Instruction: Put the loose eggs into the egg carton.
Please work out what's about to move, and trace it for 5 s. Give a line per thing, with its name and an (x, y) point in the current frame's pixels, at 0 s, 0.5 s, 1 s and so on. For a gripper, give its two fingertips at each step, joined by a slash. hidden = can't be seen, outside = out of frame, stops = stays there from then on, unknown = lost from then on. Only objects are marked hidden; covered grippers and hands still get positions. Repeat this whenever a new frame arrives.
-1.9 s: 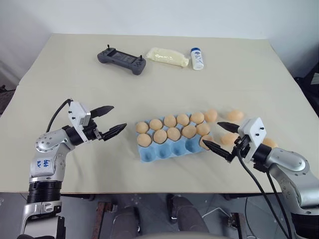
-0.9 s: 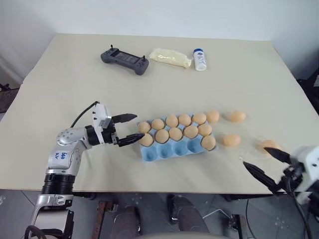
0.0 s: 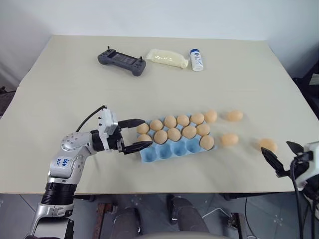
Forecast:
brown egg: (268, 146) (268, 146) (257, 143) (231, 135) (206, 128) (197, 135) (195, 143) stops
left gripper: (146, 121)/(153, 142) (146, 124)/(154, 144) (144, 125)/(153, 145) (140, 123)/(149, 143) (136, 121)/(146, 141) (134, 120)/(144, 139) (134, 120)/(143, 140) (133, 125)/(142, 145) (132, 128)/(140, 149) stops
right gripper: (286, 142)/(261, 147) (279, 140)/(255, 143) (265, 138)/(243, 141) (237, 130)/(221, 135) (209, 122)/(199, 129) (200, 128)/(192, 136) (199, 129)/(188, 142) (226, 134)/(212, 149) (254, 145)/(238, 159) (244, 131)/(228, 142) (236, 131)/(221, 139)

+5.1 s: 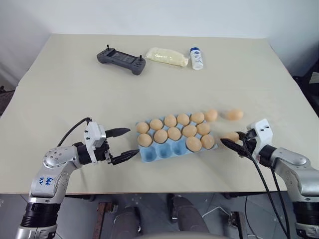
brown egg: (230, 138) (209, 137) (182, 138) (179, 143) (178, 145) (177, 147) (177, 147) (177, 147) (176, 147) stops
brown egg: (211, 115) hidden hidden (211, 115) (210, 115) (210, 115) (210, 115) (209, 115) (209, 114) (210, 111) (209, 106)
right gripper: (235, 132)/(220, 139) (211, 130)/(199, 140) (181, 130)/(173, 144) (200, 133)/(189, 146) (225, 132)/(211, 145) (251, 131)/(234, 144) (244, 113)/(226, 123) (230, 102)/(212, 109) (219, 101)/(202, 108) (214, 101)/(200, 108) (210, 97)/(199, 103)

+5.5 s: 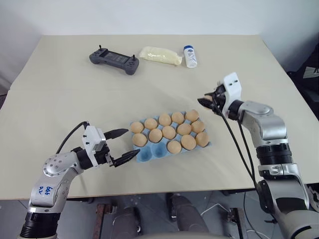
brown egg: (207, 102) (185, 108) (162, 139) (156, 147) (159, 150) stops
brown egg: hidden (230, 113) (230, 113) (231, 113) (232, 114) (232, 114) (231, 113) (231, 113) (219, 109) (206, 105) (176, 122)
left gripper: (129, 130)/(141, 149) (128, 131)/(139, 150) (126, 132)/(136, 152) (127, 133)/(136, 152) (128, 130)/(137, 150) (131, 126)/(140, 147) (130, 130)/(138, 152) (129, 131)/(138, 153) (126, 131)/(136, 153) (123, 131)/(133, 152) (117, 129)/(128, 149)
right gripper: (205, 94)/(197, 99) (177, 100)/(171, 107) (152, 131)/(148, 141) (161, 134)/(155, 146) (200, 128)/(188, 141) (249, 132)/(231, 142) (254, 124)/(235, 131) (245, 102)/(226, 106) (224, 100)/(209, 107) (202, 98)/(192, 108) (167, 116)/(162, 129)

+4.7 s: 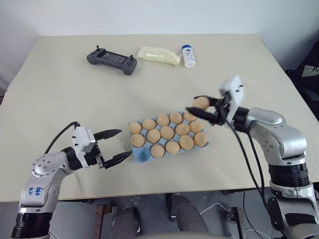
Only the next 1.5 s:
brown egg: (201, 104) (162, 131) (146, 145) (143, 155)
left gripper: (122, 130)/(133, 151) (113, 129)/(125, 148) (109, 126)/(122, 145) (107, 123)/(122, 140)
right gripper: (194, 98)/(185, 108) (153, 125)/(148, 140) (138, 129)/(134, 148) (139, 120)/(132, 144)

